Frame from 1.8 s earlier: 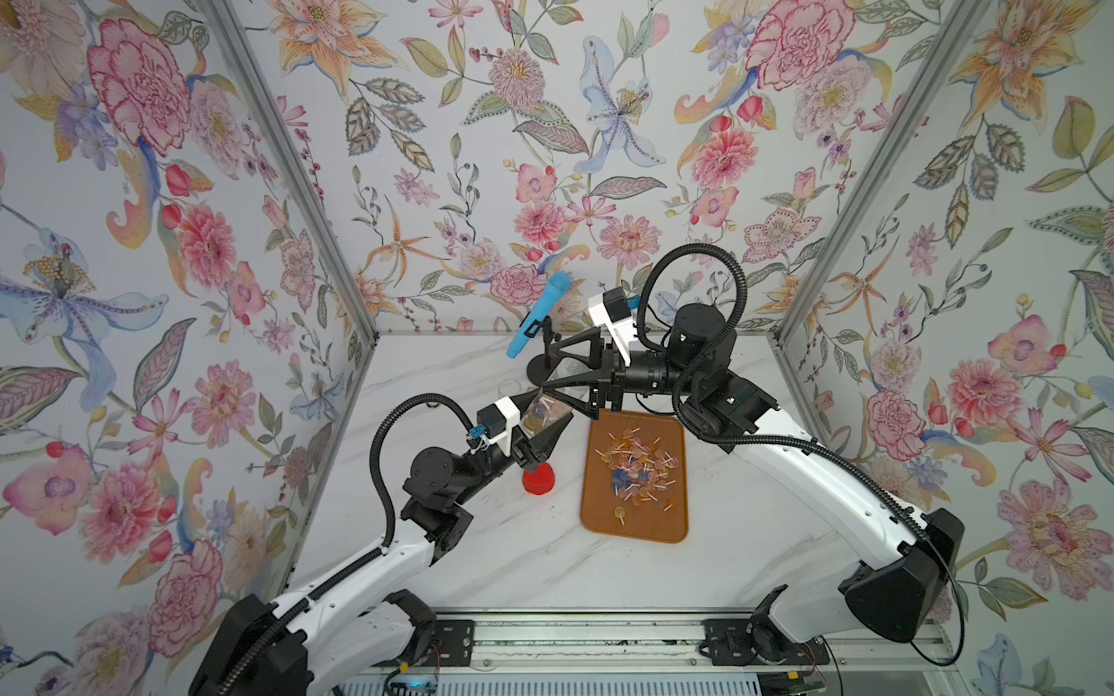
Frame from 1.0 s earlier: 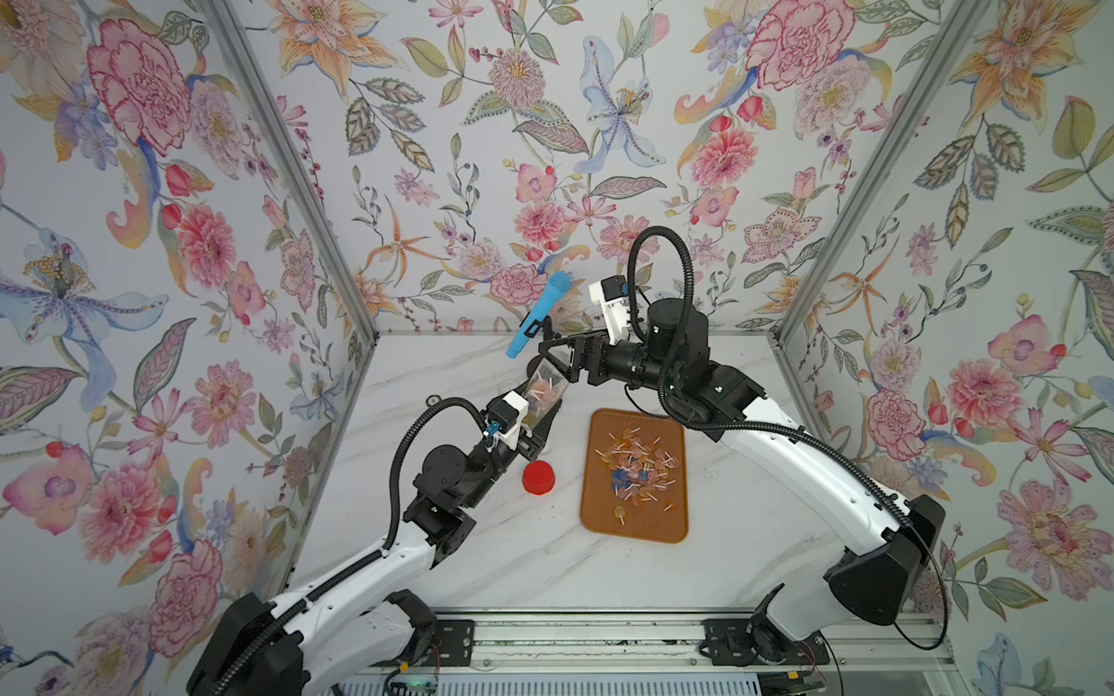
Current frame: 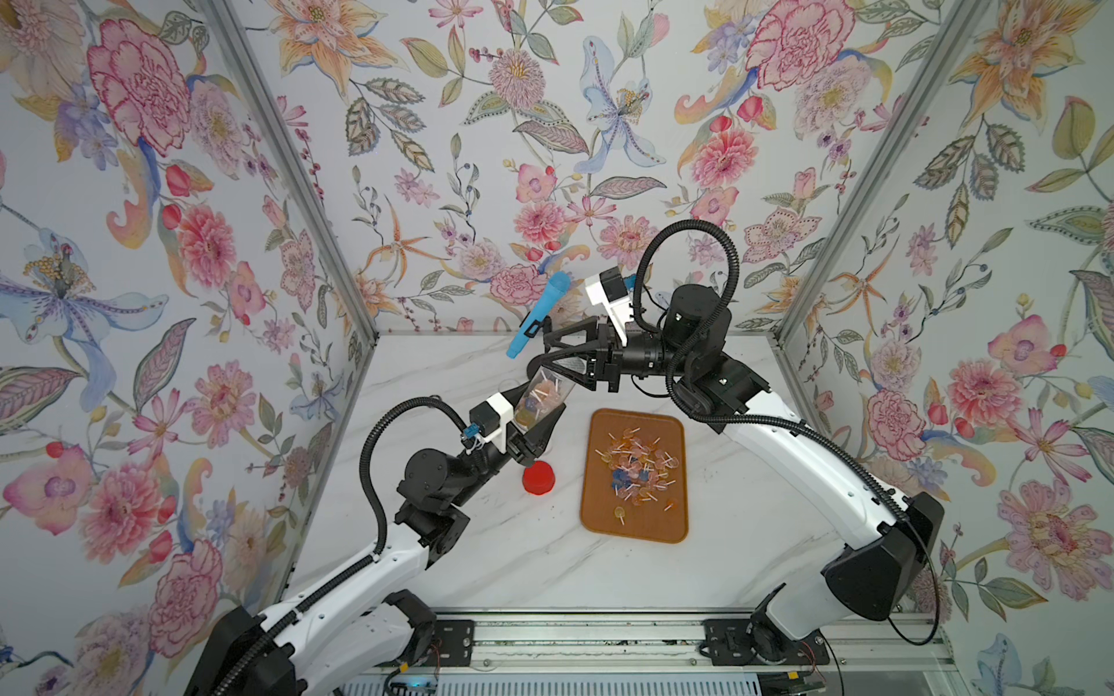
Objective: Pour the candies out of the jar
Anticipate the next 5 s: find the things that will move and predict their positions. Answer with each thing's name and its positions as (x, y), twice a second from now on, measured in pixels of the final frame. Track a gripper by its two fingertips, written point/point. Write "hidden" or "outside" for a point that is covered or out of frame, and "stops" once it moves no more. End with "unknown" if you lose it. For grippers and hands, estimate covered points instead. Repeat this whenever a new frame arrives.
robot's right gripper: (540, 363)/(542, 344) (539, 383)/(539, 356) (551, 374)/(560, 338) (553, 370)/(568, 344) (555, 371)/(565, 355) (562, 389)/(561, 364) (562, 383)/(561, 361) (564, 383)/(567, 366) (559, 386)/(563, 364) (553, 401)/(560, 362) (552, 357)/(576, 337)

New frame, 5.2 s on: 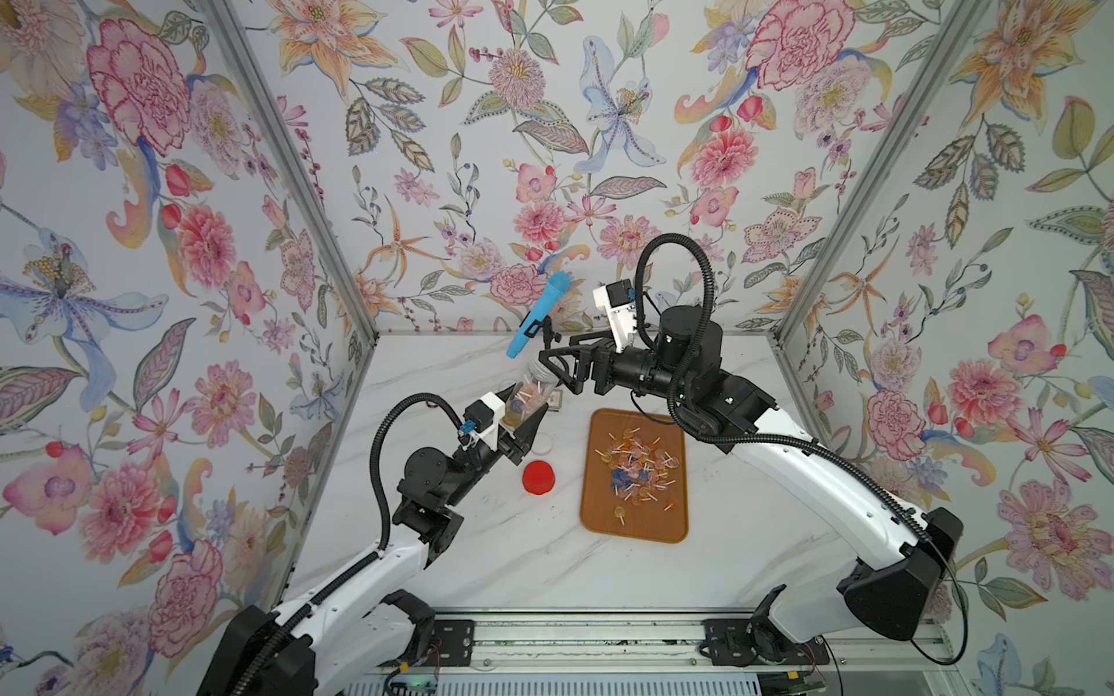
clear plastic jar: (526, 397) (520, 398) (519, 399) (519, 400) (519, 402) (519, 404) (530, 405) (537, 404) (497, 413) (455, 409) (442, 412)
clear jar lid: (541, 371) (536, 371) (534, 371) (534, 372) (533, 374) (535, 378) (549, 378) (562, 358) (564, 379) (525, 462) (503, 490)
lollipop candies: (520, 405) (515, 407) (515, 408) (513, 409) (513, 411) (514, 412) (525, 414) (530, 414) (491, 425) (454, 422) (442, 424)
robot's left gripper: (523, 385)/(547, 405) (516, 384)/(541, 403) (515, 383)/(541, 403) (514, 385)/(540, 404) (514, 385)/(540, 404) (516, 388)/(541, 408) (530, 393)/(552, 417) (532, 396)/(553, 420) (490, 408)/(516, 424) (438, 411)/(466, 414) (427, 414)/(456, 415)
robot's right gripper: (540, 356)/(569, 342) (521, 356)/(551, 345) (518, 358)/(545, 348) (524, 350)/(541, 343) (517, 362)/(541, 352) (521, 366)/(536, 354) (541, 380)/(543, 363) (553, 362)/(554, 346) (552, 372)/(558, 361) (509, 478)/(517, 468) (484, 493)/(496, 482)

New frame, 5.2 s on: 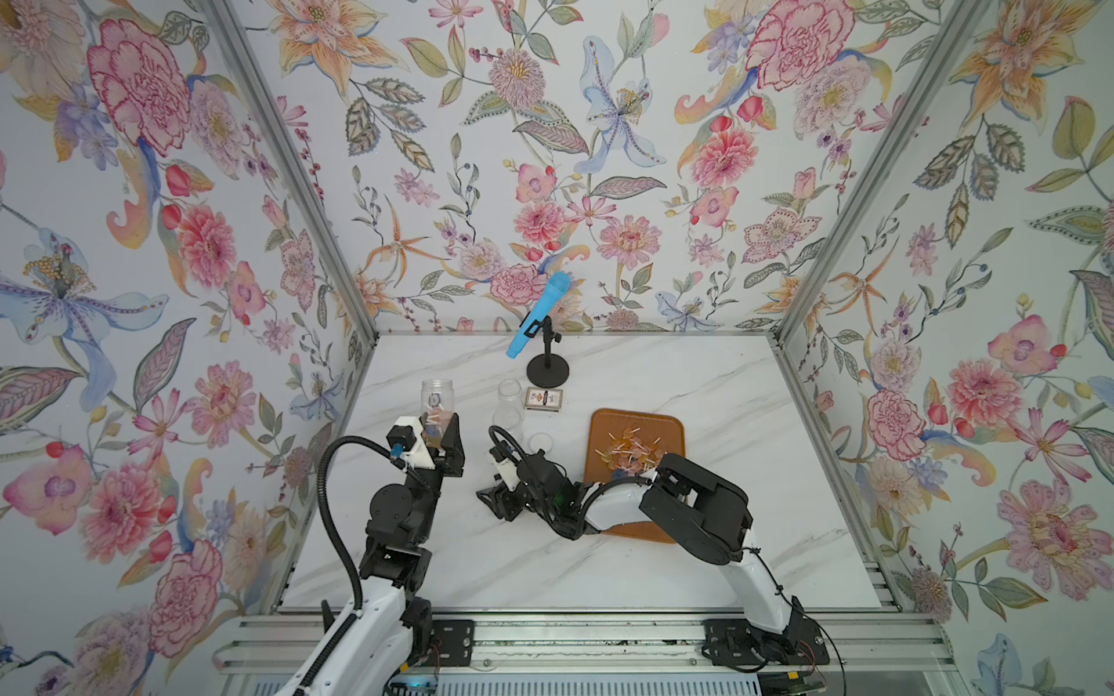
clear plastic jar: (437, 412) (456, 415) (482, 421) (533, 438) (583, 456) (603, 463) (615, 467) (625, 467) (629, 465) (617, 464) (603, 456)
lollipop candies: (437, 425) (453, 427) (477, 432) (531, 445) (585, 457) (610, 468) (629, 478) stops
robot's left gripper: (427, 415)/(455, 415) (431, 416)/(459, 417) (486, 427)/(509, 436) (562, 456)/(581, 473) (577, 460)/(594, 480) (590, 479)/(604, 500) (588, 473)/(600, 495) (600, 465)/(610, 490) (602, 466)/(612, 491) (595, 463)/(604, 487) (588, 455)/(602, 477)
robot's right gripper: (477, 494)/(494, 479) (482, 484)/(513, 459) (578, 413)/(618, 403) (671, 409)/(711, 418) (678, 412)/(716, 423) (678, 413)/(715, 426) (677, 411)/(714, 424) (682, 408)/(718, 423) (692, 403)/(728, 418) stops

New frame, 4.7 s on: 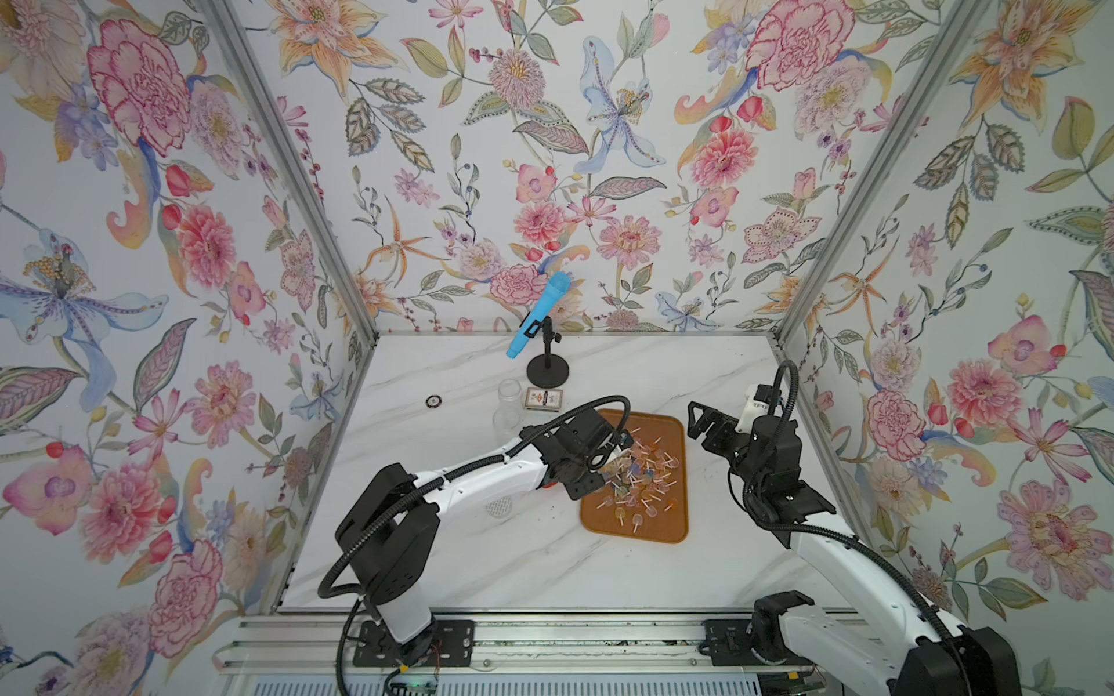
clear plastic jar: (607, 461) (601, 452) (611, 451) (621, 456) (604, 445) (566, 425) (540, 414) (537, 414) (535, 406) (512, 423) (505, 438)
robot's left gripper: (583, 461)/(595, 484) (588, 445)/(604, 467) (591, 454)/(605, 476) (601, 464)/(615, 486) (590, 459)/(606, 480) (557, 411)/(578, 430) (534, 406)/(556, 426) (532, 406)/(554, 426) (482, 413)/(526, 433) (415, 431)/(458, 425) (400, 441)/(441, 429)
robot's right gripper: (691, 404)/(727, 419) (689, 404)/(724, 420) (686, 406)/(720, 422) (686, 407)/(720, 422) (682, 410)/(716, 422) (622, 406)/(639, 401) (560, 394)/(567, 385) (545, 395)/(548, 392) (528, 395)/(536, 389) (492, 424)/(505, 416) (476, 428)/(494, 414)

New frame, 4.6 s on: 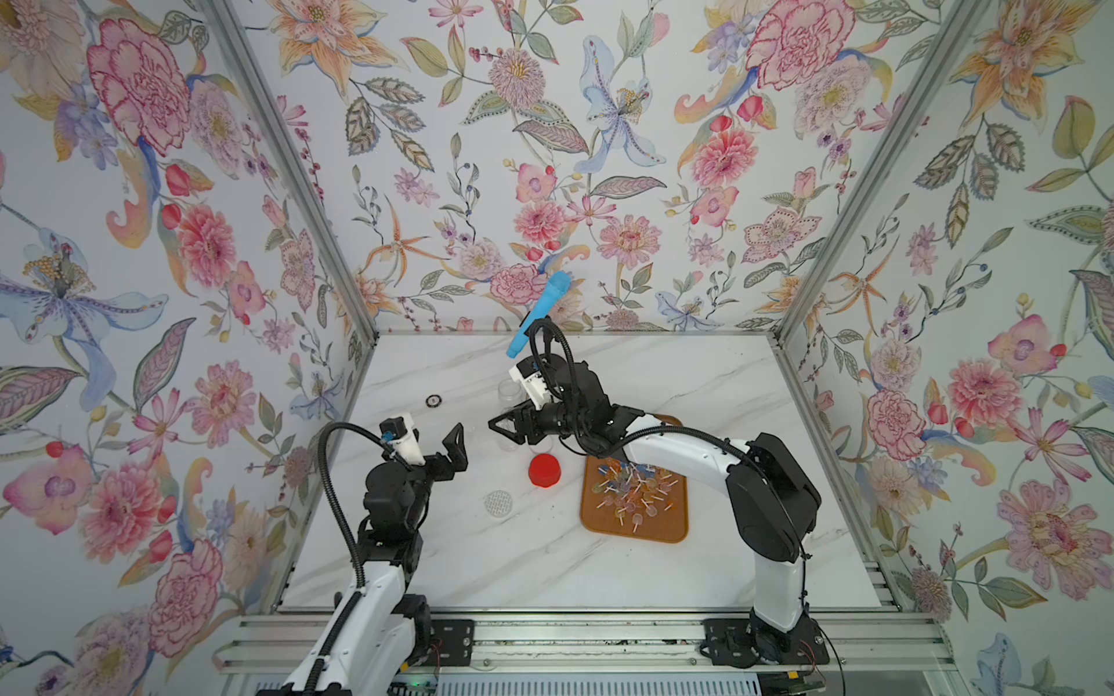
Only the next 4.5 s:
clear plastic jar: (507, 428) (504, 441) (502, 453) stops
robot's left gripper: (418, 431)/(461, 426) (400, 440)/(441, 429) (403, 440)/(443, 430) (403, 440)/(443, 430) (403, 439)/(443, 429) (401, 437)/(442, 426) (396, 417)/(443, 408) (387, 426)/(434, 419) (405, 436)/(451, 436) (399, 427)/(446, 424)
robot's right gripper: (490, 424)/(503, 415) (476, 439)/(493, 424) (502, 467)/(518, 450) (502, 461)/(518, 443) (487, 455)/(508, 434) (492, 431)/(517, 413) (594, 396)/(624, 386) (709, 438)/(750, 444) (718, 439)/(763, 444) (717, 430)/(763, 435)

